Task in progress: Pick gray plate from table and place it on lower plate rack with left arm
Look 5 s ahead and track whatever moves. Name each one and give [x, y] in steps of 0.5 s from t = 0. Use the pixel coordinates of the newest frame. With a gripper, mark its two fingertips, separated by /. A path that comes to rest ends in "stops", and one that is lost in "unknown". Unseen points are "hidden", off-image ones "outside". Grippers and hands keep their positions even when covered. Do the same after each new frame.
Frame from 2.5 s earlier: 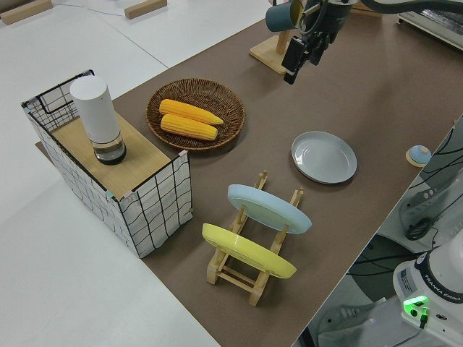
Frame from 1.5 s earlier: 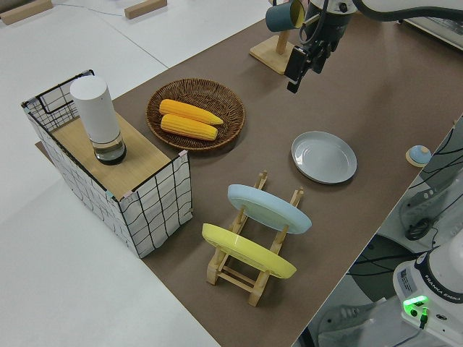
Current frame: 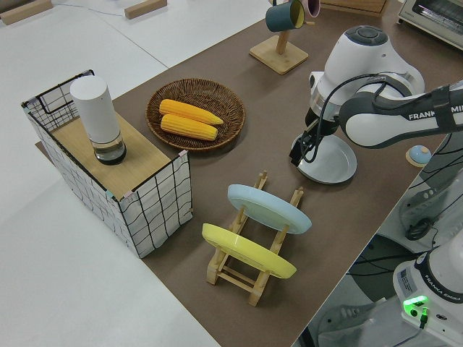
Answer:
gray plate: [324, 157] [324, 157] [324, 157] [320, 149] [325, 147] [331, 145] [339, 127] [347, 108] [350, 97] [339, 105] [328, 115]
black robot gripper: [295, 163]/[317, 145] [293, 171]/[313, 154] [291, 179]/[308, 162] [296, 169]/[303, 161] [302, 166]/[307, 158] [308, 163]/[313, 156] [318, 144]/[323, 137] [328, 124]/[333, 117] [335, 110]/[339, 102] [332, 108]/[335, 103] [328, 109]/[331, 105]

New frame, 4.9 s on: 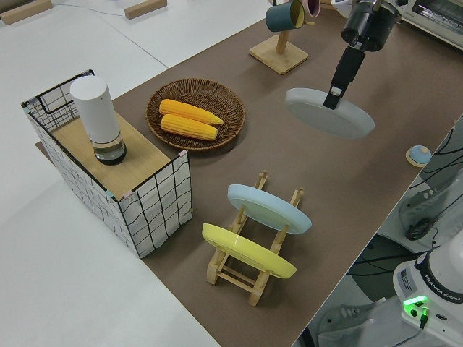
gray plate: [330, 113] [319, 130] [309, 147] [299, 161] [294, 166] [289, 169] [285, 172] [285, 176] stops
black robot gripper: [329, 107]/[332, 103] [322, 123]/[325, 119] [316, 139]/[319, 135] [311, 157]/[313, 152] [307, 163]/[309, 158] [304, 167]/[306, 161] [301, 171]/[303, 165] [300, 174]/[300, 163] [306, 149]/[302, 138] [314, 110]/[308, 100] [322, 75]/[319, 68]

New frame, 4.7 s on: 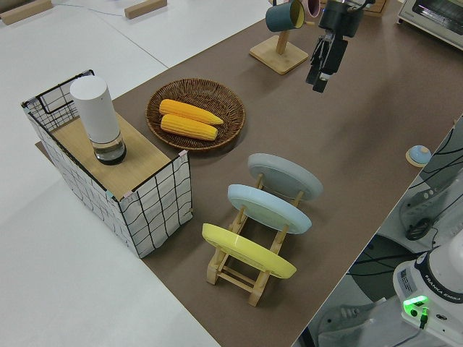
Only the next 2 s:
black robot gripper: [318, 91]/[310, 82] [327, 62]/[327, 55] [314, 48]/[327, 35] [305, 47]/[326, 28] [305, 51]/[327, 32]

